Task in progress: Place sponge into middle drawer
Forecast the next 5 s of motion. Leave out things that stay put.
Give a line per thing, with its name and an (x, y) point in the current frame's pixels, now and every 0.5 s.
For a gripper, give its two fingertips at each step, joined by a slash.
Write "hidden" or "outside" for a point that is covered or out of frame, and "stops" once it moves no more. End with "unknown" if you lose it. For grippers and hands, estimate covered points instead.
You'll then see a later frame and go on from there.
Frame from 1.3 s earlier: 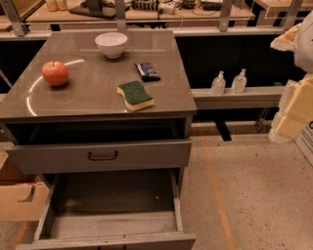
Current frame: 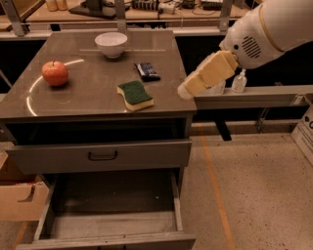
green and yellow sponge: (135, 95) (135, 95) (135, 95) (135, 95) (135, 95) (135, 95) (135, 95) (135, 95) (134, 85) (140, 100) (146, 102)
robot gripper: (183, 93)/(191, 78) (176, 95)/(184, 81) (162, 90)/(171, 77) (142, 86)/(155, 73) (123, 90)/(141, 77) (117, 98)/(139, 83) (119, 105)/(143, 89) (122, 103)/(139, 91) (124, 95)/(139, 83) (134, 111)/(147, 89) (142, 114)/(154, 88)

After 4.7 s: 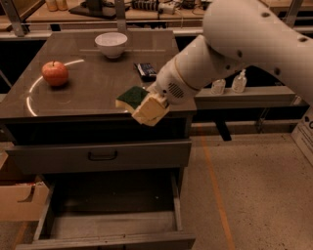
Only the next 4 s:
green and yellow sponge: (142, 105) (141, 112) (124, 142) (114, 165) (105, 188) (106, 188) (107, 194) (109, 199) (109, 204)
robot gripper: (137, 117)/(149, 91) (137, 125)/(149, 98) (121, 157)/(134, 128) (113, 181)/(123, 151) (105, 205)/(113, 173) (105, 204)/(114, 173) (106, 210)/(115, 179) (107, 213)/(115, 184) (109, 218)/(114, 190)

